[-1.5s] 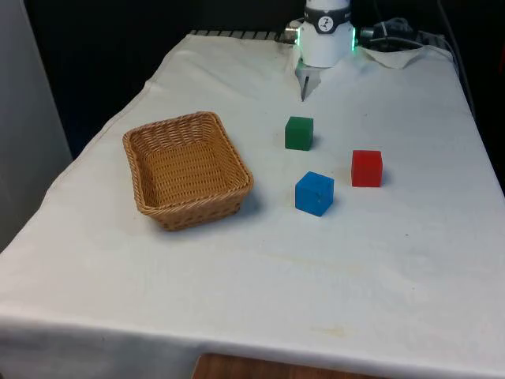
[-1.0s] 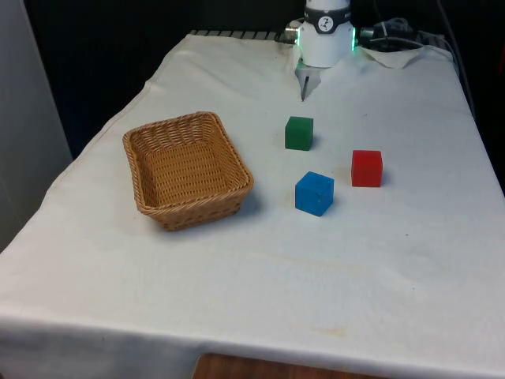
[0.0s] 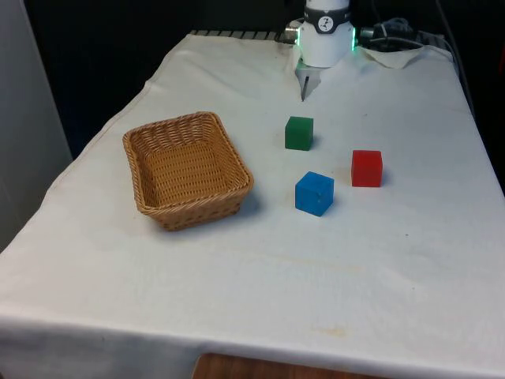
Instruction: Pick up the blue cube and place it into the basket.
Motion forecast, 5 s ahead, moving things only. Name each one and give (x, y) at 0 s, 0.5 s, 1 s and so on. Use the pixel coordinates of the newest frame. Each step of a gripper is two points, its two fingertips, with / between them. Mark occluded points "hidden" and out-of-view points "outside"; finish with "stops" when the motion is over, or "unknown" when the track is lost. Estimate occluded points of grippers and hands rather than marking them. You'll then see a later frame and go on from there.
black two-finger gripper: outside outside outside (305, 81)/(363, 96) (307, 106)/(362, 123) (303, 125)/(355, 143) (302, 144)/(351, 163) (298, 153)/(347, 173) (298, 170)/(346, 189) (294, 186)/(340, 204) (294, 191)/(337, 209)

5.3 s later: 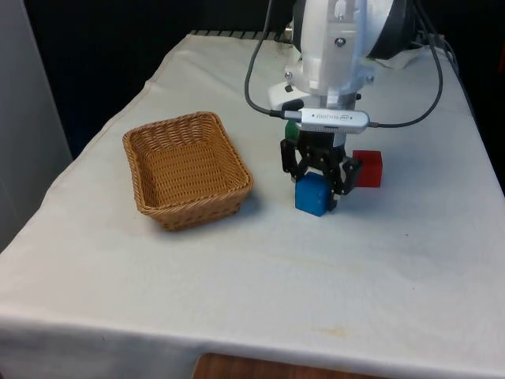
blue cube: (315, 193) (316, 193) (314, 167) (310, 148) (292, 132) (270, 126) (248, 123) (232, 124) (218, 127) (204, 130) (196, 134)
black two-finger gripper: (301, 193)/(330, 209) (302, 194)/(328, 208) (300, 168)/(327, 183) (297, 149)/(325, 164) (279, 135)/(307, 150) (258, 128)/(285, 143) (237, 125)/(262, 140) (222, 125)/(245, 141) (209, 128)/(230, 144) (195, 130)/(216, 148) (188, 133)/(207, 152)

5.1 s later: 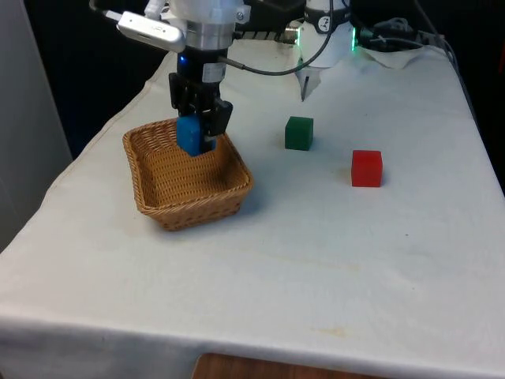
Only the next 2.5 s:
blue cube: (196, 135) (180, 146) (180, 164) stops
black two-finger gripper: (187, 134)/(206, 152) (172, 144)/(190, 162) (172, 162)/(189, 180) (168, 151)/(188, 171) (164, 140)/(188, 163) (160, 129)/(188, 154)

